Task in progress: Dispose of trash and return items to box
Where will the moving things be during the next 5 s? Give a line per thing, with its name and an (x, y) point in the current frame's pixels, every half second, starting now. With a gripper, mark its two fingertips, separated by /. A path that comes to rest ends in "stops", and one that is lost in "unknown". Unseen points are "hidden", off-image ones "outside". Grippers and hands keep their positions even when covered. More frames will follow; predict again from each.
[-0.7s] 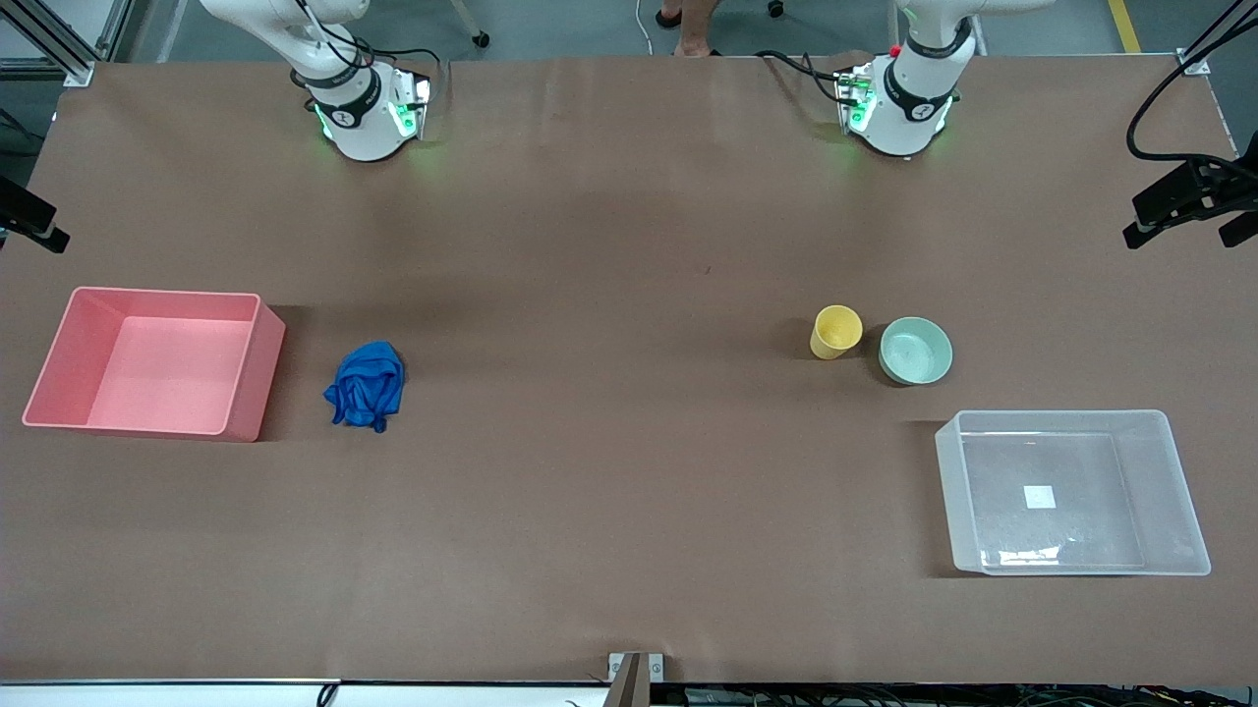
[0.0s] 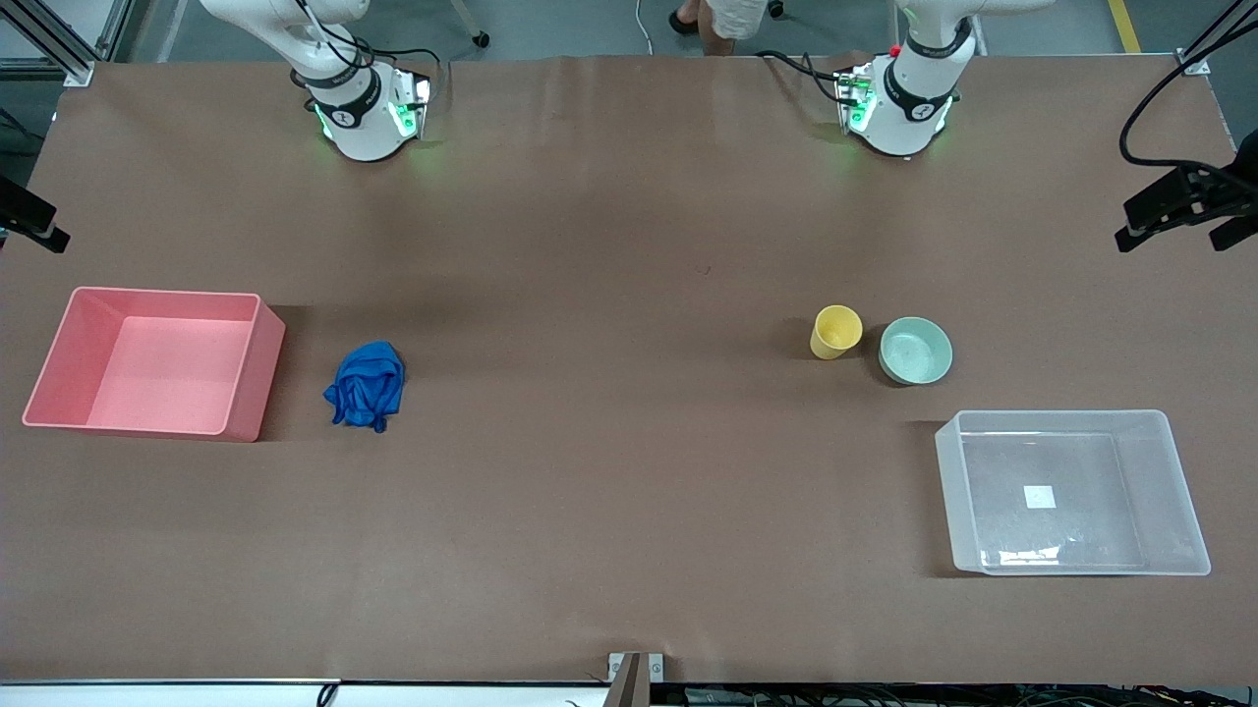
crumpled blue cloth: (366, 385) (366, 385) (366, 385) (366, 385) (366, 385) (366, 385) (324, 379) (239, 368) (225, 363) (212, 360) (211, 367)
mint green bowl: (914, 350) (914, 350) (914, 350) (914, 350) (914, 350) (916, 343) (940, 350) (985, 393) (999, 441) (1010, 483) (1010, 483)
robot's left gripper: (1123, 245)/(1209, 243) (1032, 309)/(1104, 309) (958, 343)/(1015, 342) (930, 360)/(980, 359) (917, 358)/(962, 357) (925, 352)/(942, 352) (976, 344)/(978, 344) (1030, 416)/(1032, 417) (1071, 477)/(1073, 477) (1039, 484)/(1049, 484) (1076, 495)/(1129, 498)
robot's right gripper: outside/(61, 244) outside/(72, 246) (195, 350)/(266, 350) (295, 400)/(351, 399) (324, 404)/(376, 402) (344, 398)/(379, 397) (341, 396)/(350, 397) (171, 378)/(183, 379) (154, 381)/(162, 381) (197, 371)/(209, 370) (133, 376)/(183, 375)

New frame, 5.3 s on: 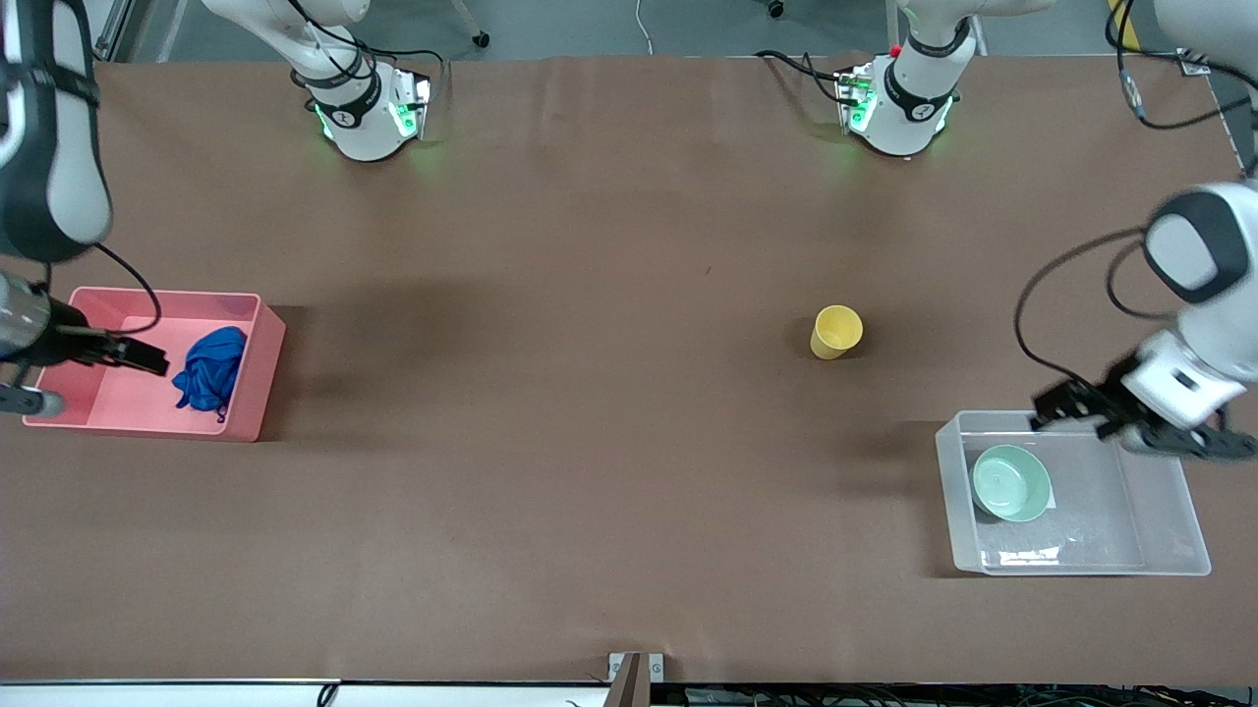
yellow cup: (835, 332) (835, 332) (835, 332) (835, 332) (837, 332) (864, 348) (941, 397) (1025, 468) stops
robot's left gripper: (1037, 428)/(1097, 435) (908, 348)/(962, 360) (853, 341)/(901, 355) (845, 327)/(889, 342) (850, 338)/(865, 343) (868, 349)/(870, 350) (976, 410)/(978, 410) (1052, 479)/(1054, 479) (1043, 479)/(1049, 480) (1061, 491)/(1110, 495) (1071, 430)/(1144, 434)
robot's right gripper: (94, 360)/(161, 369) (3, 245)/(79, 261) outside/(54, 254) outside/(53, 253) outside/(53, 252) outside/(49, 252) outside/(46, 256) outside/(44, 254) outside/(45, 253) outside/(45, 252) outside/(42, 262)

